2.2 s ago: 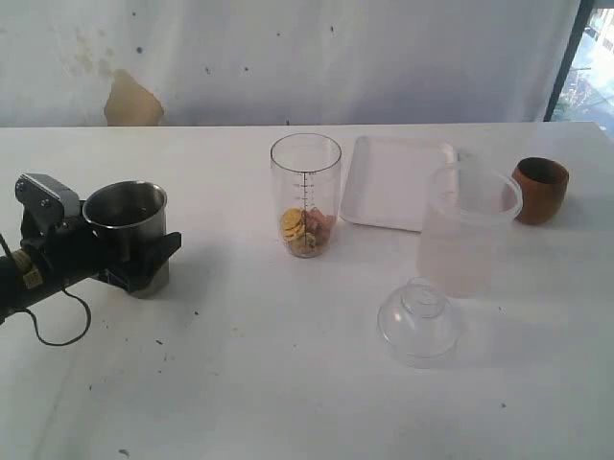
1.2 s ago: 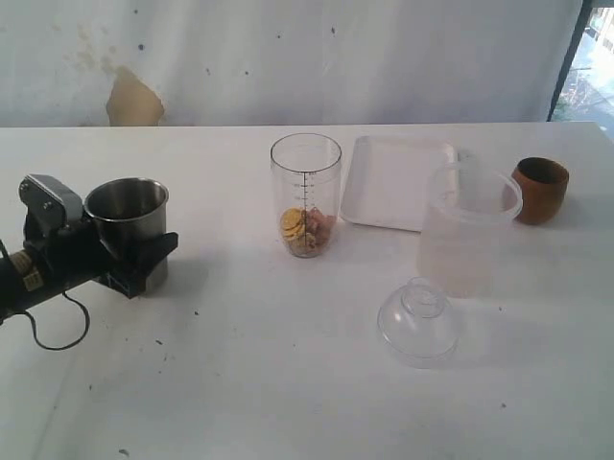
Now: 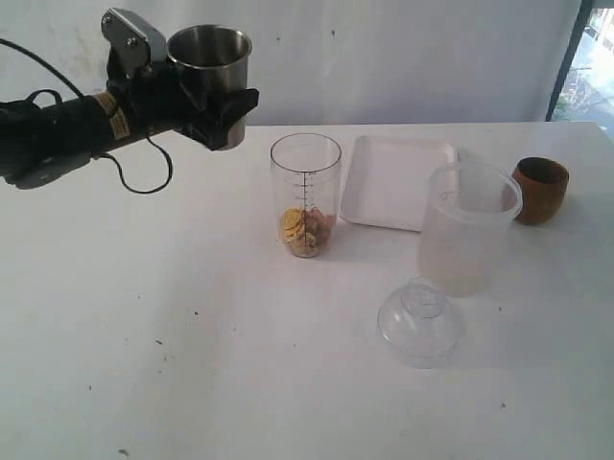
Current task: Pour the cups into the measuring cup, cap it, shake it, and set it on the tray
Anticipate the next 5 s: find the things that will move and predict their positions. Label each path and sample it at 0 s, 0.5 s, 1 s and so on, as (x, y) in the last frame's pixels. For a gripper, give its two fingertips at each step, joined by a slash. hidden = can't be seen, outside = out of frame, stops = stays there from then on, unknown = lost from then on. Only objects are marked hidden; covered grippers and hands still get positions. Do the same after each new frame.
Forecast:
stainless steel cup: (213, 84) (246, 89) (261, 90) (274, 87) (274, 76) (275, 77) (278, 77) (280, 77) stops
robot's left gripper: (220, 61)/(258, 93) (251, 66)/(285, 102) (269, 69)/(299, 113) (278, 63)/(304, 113) (274, 50)/(301, 101) (275, 49)/(300, 102) (276, 48)/(299, 103) (279, 43)/(300, 99) (281, 40)/(301, 97) stops

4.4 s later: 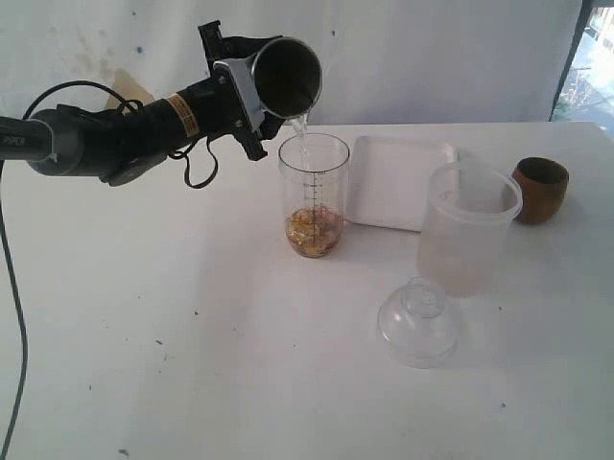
stainless steel cup: (283, 78) (283, 78) (283, 79) (273, 71) (248, 110) (227, 152) stops
robot's left gripper: (282, 40)/(300, 97) (283, 39)/(300, 96) (282, 40)/(299, 96) (273, 42)/(299, 95) (230, 89)/(271, 105) (220, 129)/(258, 141) (227, 129)/(264, 146) (224, 134)/(266, 155) (217, 133)/(267, 154) (208, 140)/(260, 158) (198, 130)/(252, 150)

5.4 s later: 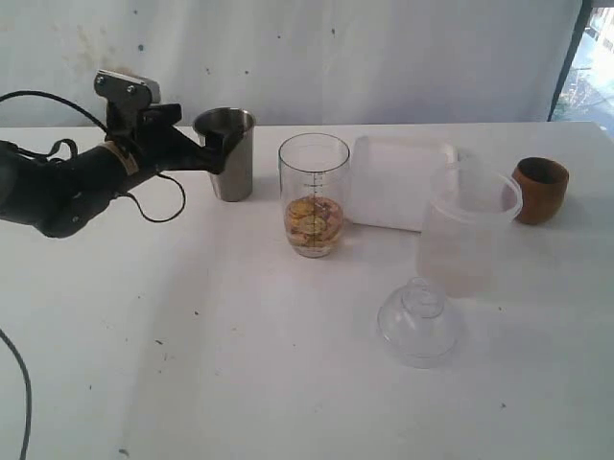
robot's left gripper: (183, 109)/(241, 129) (132, 24)/(133, 25) (44, 14)/(44, 14) outside outside outside outside outside outside stops

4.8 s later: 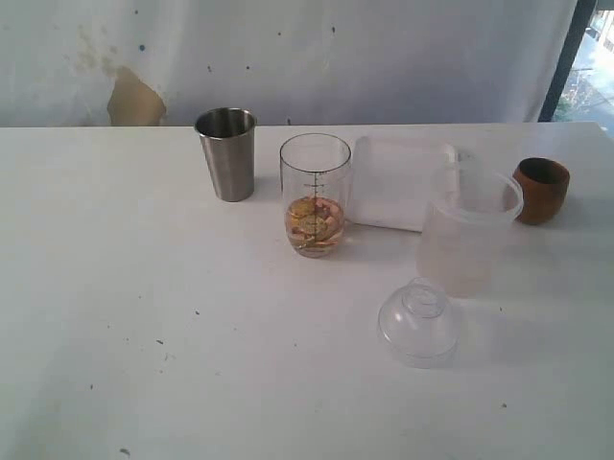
clear domed lid: (418, 323) (418, 323) (418, 323) (418, 323) (418, 323) (418, 323) (418, 323) (418, 323) (417, 325) (395, 292) (358, 136)
robot's right gripper: outside outside outside outside (528, 238)/(588, 239) (434, 297)/(480, 281) (405, 311)/(454, 290) (394, 301)/(442, 281) (402, 315)/(438, 300) (389, 291)/(422, 277) (356, 104)/(396, 97)

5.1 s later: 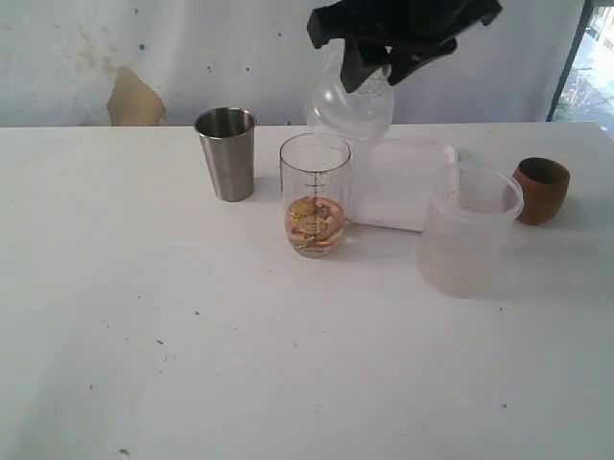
clear domed lid: (350, 100) (318, 89) (376, 88) (388, 106) (312, 119) (324, 122) (326, 124) (321, 120) (318, 129) (316, 134) (315, 135)
robot's right gripper: (343, 87)/(383, 81) (307, 78)/(344, 74) (342, 109)/(380, 91) (387, 104)/(427, 101) (308, 106)/(346, 104) (314, 109)/(351, 104) (315, 107)/(352, 102) (310, 99)/(347, 94) (308, 113)/(344, 108) (306, 121)/(341, 116) (303, 126)/(347, 119)

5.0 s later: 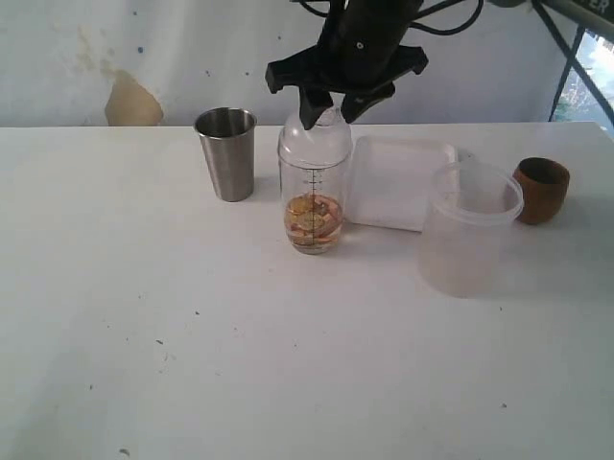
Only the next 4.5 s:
robot's right gripper: (303, 126)/(347, 119) (298, 101)/(349, 95) (294, 65)/(294, 65) (305, 114)/(305, 114) (306, 83)/(307, 83) (311, 117)/(311, 117) (308, 91)/(308, 91) (305, 103)/(305, 103) stops

